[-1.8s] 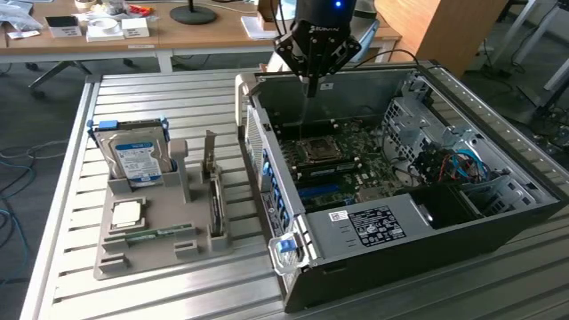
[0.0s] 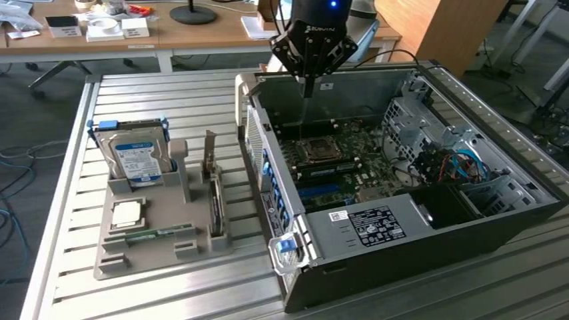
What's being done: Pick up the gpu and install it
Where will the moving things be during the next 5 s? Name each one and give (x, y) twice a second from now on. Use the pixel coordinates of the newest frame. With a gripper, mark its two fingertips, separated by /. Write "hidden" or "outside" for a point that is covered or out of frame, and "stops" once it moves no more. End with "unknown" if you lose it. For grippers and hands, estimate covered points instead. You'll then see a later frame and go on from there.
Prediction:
gripper: (306, 90)/(305, 90) (305, 90)/(305, 90) (300, 90)/(300, 90) (300, 90)/(300, 90) (299, 90)/(299, 90) (295, 91)/(295, 91) (291, 91)/(291, 91) (289, 91)/(289, 91) (286, 92)/(286, 92) (283, 92)/(283, 92) (278, 93)/(277, 93)

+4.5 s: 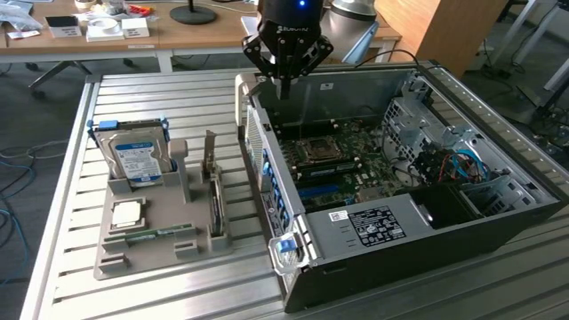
gripper: (283, 92)/(283, 92) (278, 93)/(277, 93) (273, 93)/(273, 93) (269, 94)/(269, 94) (266, 94)/(266, 94) (265, 94)/(265, 94) (265, 94)/(265, 94) (265, 94)/(264, 94) stops

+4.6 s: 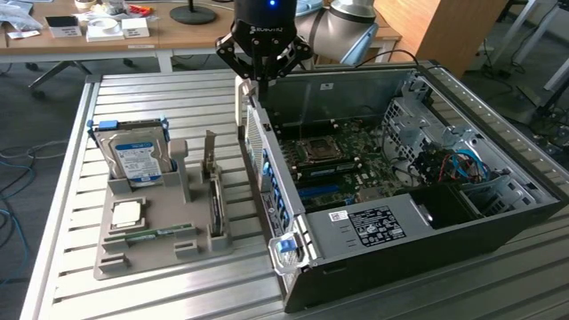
gripper: (261, 95)/(260, 95) (261, 95)/(260, 95) (259, 95)/(259, 95) (257, 95)/(257, 95) (257, 95)/(257, 95) (257, 95)/(257, 95) (255, 95)/(254, 95) (250, 96)/(249, 96) (243, 97)/(243, 97) (234, 98)/(234, 98) (226, 99)/(226, 99)

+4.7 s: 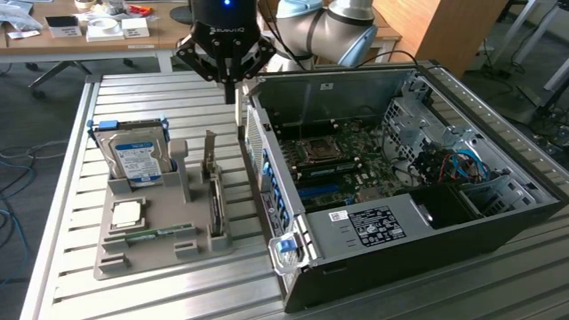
gripper: (231, 98)/(230, 98) (224, 99)/(223, 99) (219, 99)/(219, 99) (218, 100)/(218, 100) (218, 100)/(218, 100) (217, 100)/(217, 100) (217, 100)/(217, 100) (217, 100)/(217, 100) (217, 100)/(217, 100) (217, 102)/(217, 102) (216, 106)/(216, 106)

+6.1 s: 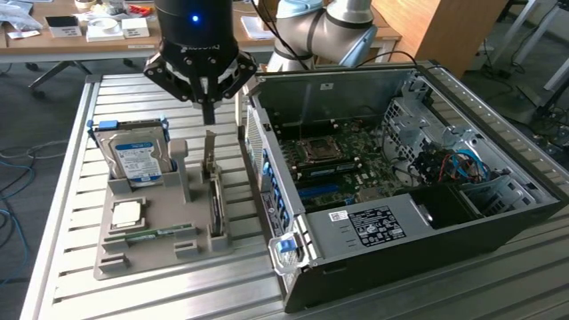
gripper: (209, 119)/(209, 119) (209, 125)/(208, 125) (209, 129)/(208, 129) (209, 130)/(208, 130) (209, 130)/(208, 130) (209, 130)/(208, 130) (209, 132)/(208, 132) (206, 133)/(205, 133) stops

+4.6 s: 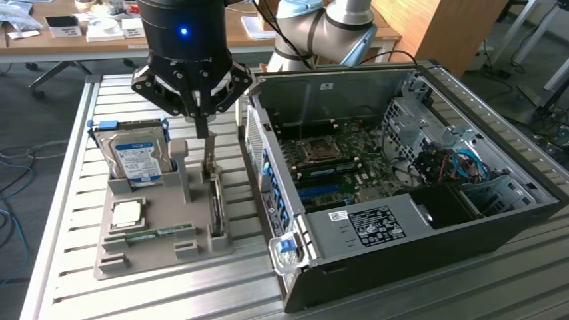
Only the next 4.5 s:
gripper: (203, 134)/(203, 134) (203, 134)/(203, 134) (203, 134)/(203, 134) (207, 134)/(199, 135) (214, 133)/(192, 135) (215, 133)/(191, 135) (215, 133)/(191, 135) (218, 132)/(187, 135) (218, 133)/(188, 136) (219, 137)/(189, 140)

